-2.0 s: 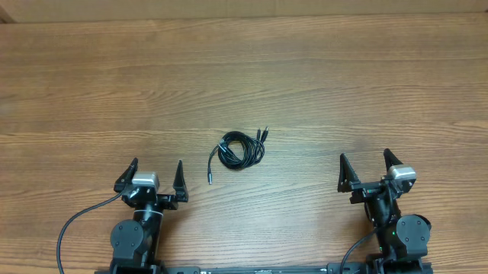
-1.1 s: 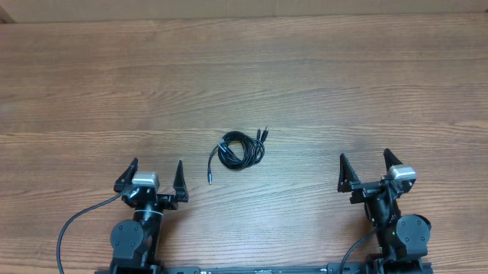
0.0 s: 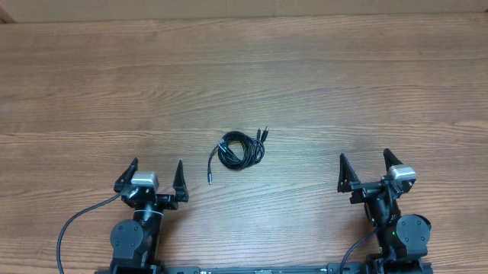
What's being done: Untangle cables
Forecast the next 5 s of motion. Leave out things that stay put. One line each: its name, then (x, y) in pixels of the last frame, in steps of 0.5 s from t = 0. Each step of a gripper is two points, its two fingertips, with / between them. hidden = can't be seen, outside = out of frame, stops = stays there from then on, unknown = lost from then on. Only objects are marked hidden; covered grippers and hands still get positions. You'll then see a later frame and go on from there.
black cable with silver plug: (242, 149) (242, 149) (242, 149) (242, 149) (242, 149) (248, 149) (255, 148) (285, 124) (285, 119) (288, 129) (286, 141)
black looped cable bundle: (239, 151) (239, 151) (239, 151) (239, 151) (239, 151) (244, 151) (251, 151) (277, 125) (277, 118) (278, 128) (275, 140)
robot's left gripper: (139, 160)/(180, 162) (145, 165)/(184, 166) (149, 152)/(189, 153) (170, 130)/(205, 131) (243, 144)/(264, 148) (252, 153)/(266, 154) (263, 154)/(263, 154) (285, 128)/(285, 128) (295, 131)/(295, 131) (295, 138)/(295, 138) (247, 132)/(247, 132)
robot's right gripper: (343, 156)/(382, 150) (341, 159)/(377, 156) (345, 149)/(383, 151) (335, 133)/(371, 137) (333, 134)/(368, 137) (333, 134)/(368, 137) (333, 135)/(368, 138) (314, 132)/(343, 133) (298, 131)/(312, 129) (302, 128)/(303, 128) (324, 130)/(324, 130)

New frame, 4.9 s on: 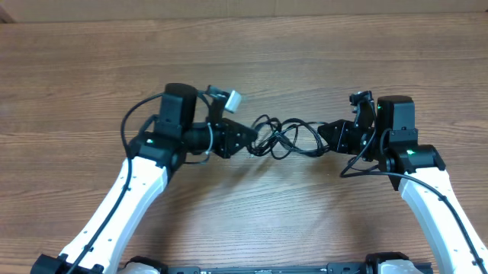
black cable with silver plug: (291, 138) (254, 163) (249, 168) (249, 168) (248, 169) (252, 170) (270, 154) (289, 139) (292, 133) (271, 141) (267, 143)
black looped cable bundle: (279, 138) (249, 158) (243, 168) (243, 168) (243, 169) (242, 169) (252, 151) (261, 134) (261, 128) (247, 141) (245, 143)
robot's left gripper: (256, 135)/(257, 135) (219, 119)/(219, 119) (207, 142)/(227, 144) (218, 130)/(241, 141) (227, 146)/(247, 158) (243, 176)/(243, 176) (271, 128)/(271, 128) (277, 124)/(277, 124) (209, 107)/(209, 107) (203, 115)/(225, 117) (223, 145)/(243, 149)
robot's right gripper: (322, 130)/(323, 130) (314, 126)/(338, 129) (309, 130)/(333, 134) (309, 130)/(333, 134) (309, 130)/(333, 134) (309, 130)/(333, 134) (307, 130)/(331, 134) (325, 138)/(330, 138) (362, 141)/(362, 141) (310, 126)/(326, 127) (311, 130)/(330, 132)

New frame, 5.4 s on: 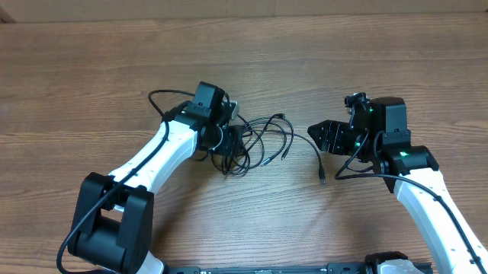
black cable with silver plug: (267, 143) (276, 118) (287, 98) (303, 100) (299, 108) (301, 119) (326, 127) (311, 124) (307, 125) stops
black looped cable bundle: (246, 144) (260, 113) (275, 87) (291, 83) (262, 97) (241, 115) (272, 130) stops
robot's left gripper: (223, 143)/(242, 146) (249, 135)/(249, 135) (276, 95)/(276, 95) (304, 91)/(304, 91) (245, 89)/(245, 89) (196, 93)/(196, 93) (163, 96)/(185, 93) (213, 110)/(236, 113) (244, 116)/(265, 121) (254, 129)/(275, 137) (251, 139)/(263, 140)
robot's right gripper: (311, 130)/(330, 132) (310, 131)/(330, 133) (295, 128)/(311, 126) (287, 124)/(298, 121) (352, 135)/(354, 136) (382, 137)/(382, 137) (399, 137)/(399, 137) (346, 127)/(346, 127) (333, 127)/(333, 127) stops

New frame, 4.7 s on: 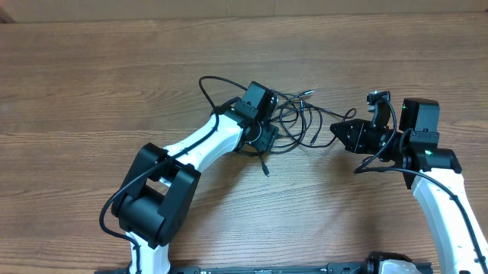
black cable with silver plug: (307, 125) (308, 128) (298, 134) (323, 146) (317, 144) (308, 143) (310, 143) (319, 143) (312, 140) (312, 115) (332, 107)
black looped cable bundle: (274, 127) (278, 130) (245, 123) (256, 136) (260, 129) (263, 126) (260, 127) (231, 126) (236, 128) (239, 129) (249, 146)
robot's left gripper: (251, 131)/(272, 139) (254, 142)/(254, 142) (195, 103)/(196, 103) (160, 102)/(160, 102) (174, 103)/(191, 98) (240, 116)/(264, 118) (250, 126)/(250, 126) (146, 88)/(150, 87) (168, 97)/(177, 95) (218, 107)/(230, 107) (228, 126)/(230, 126)
robot's right gripper: (333, 127)/(333, 127) (334, 128)/(334, 128) (357, 138)/(357, 138) (400, 155)/(400, 155) (363, 126)/(363, 126) (346, 126)/(346, 126) (349, 131)/(349, 131) (395, 151)/(395, 151) (368, 130)/(368, 130) (348, 78)/(348, 78) (390, 39)/(390, 39)

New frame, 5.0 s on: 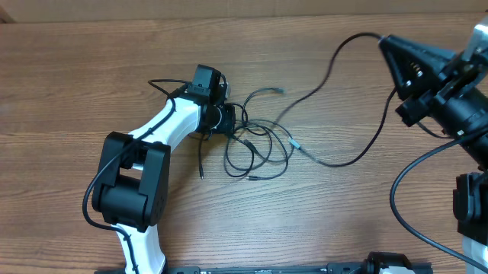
black cable with silver plug: (332, 107) (374, 99) (362, 122) (368, 146) (373, 145) (377, 145) (382, 143) (388, 142) (389, 142) stops
black looped cable bundle: (249, 146) (246, 149) (215, 143) (212, 143) (225, 148) (237, 153) stops
robot's left gripper: (228, 126)/(230, 126) (207, 132)/(207, 132) (168, 136)/(168, 135) (185, 129)/(185, 129) (223, 137)/(224, 137) stops
robot's right gripper: (390, 39)/(390, 39) outside outside outside (412, 92)/(440, 118) (362, 131)/(392, 155) (320, 171)/(352, 191) (273, 169)/(303, 190) (278, 167)/(302, 195) (286, 182)/(298, 198) (292, 191)/(292, 191)

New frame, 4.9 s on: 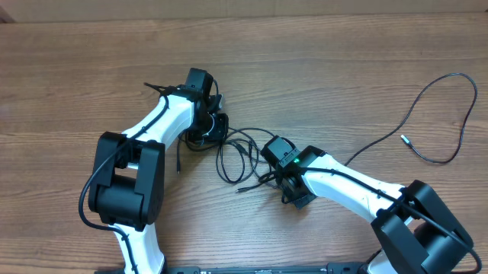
black cable with silver plug: (389, 142) (401, 129) (431, 110) (451, 123) (451, 137) stops
black looped cable bundle: (237, 153) (237, 153) (237, 153) (237, 153) (244, 151) (245, 147) stops
robot's left gripper: (224, 140)/(224, 140) (224, 140)/(224, 140) (224, 140)/(224, 140) (224, 139)/(224, 139) (243, 121)/(243, 121) (248, 95)/(250, 96) (189, 114)/(202, 111) (164, 126)/(177, 119) (165, 127)/(178, 120) (170, 127)/(180, 121) (186, 124)/(196, 120)
robot's right gripper: (292, 191)/(294, 193) (302, 171)/(302, 171) (392, 69)/(392, 69) outside (432, 79)/(458, 107) (348, 84)/(384, 97) (276, 122)/(309, 120) (224, 151)/(250, 140) (220, 154)/(225, 152) (234, 126)/(234, 126) (260, 52)/(267, 49)

